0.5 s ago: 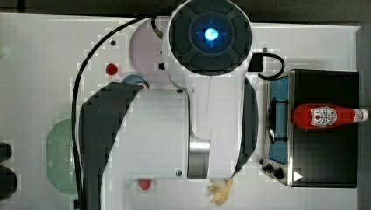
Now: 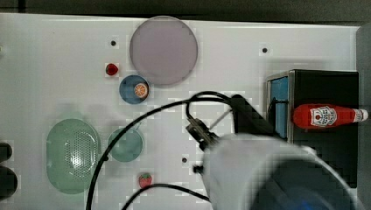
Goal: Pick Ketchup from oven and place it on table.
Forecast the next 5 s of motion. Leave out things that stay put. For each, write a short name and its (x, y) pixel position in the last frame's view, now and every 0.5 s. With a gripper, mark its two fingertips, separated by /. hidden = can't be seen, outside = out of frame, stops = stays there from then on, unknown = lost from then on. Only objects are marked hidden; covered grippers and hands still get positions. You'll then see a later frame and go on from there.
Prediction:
red ketchup bottle: (328, 116) (328, 116) (328, 116) (328, 116) (329, 118) (334, 118) (339, 113) (342, 111) (334, 107) hidden hidden
gripper: (233, 169)/(202, 135) (275, 149)/(250, 110) (322, 143)/(312, 107) (345, 138)/(340, 104) (325, 137)/(324, 108) (321, 135)/(321, 107) (328, 126)/(328, 105) (330, 125)/(328, 102) (305, 104)/(296, 77) (229, 90)/(210, 69) (195, 117)/(178, 104)

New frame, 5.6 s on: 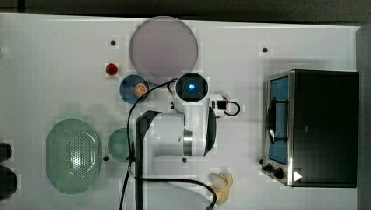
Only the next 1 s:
gripper: (198, 128)/(184, 115) (205, 133)/(188, 116) (203, 127)/(184, 109)

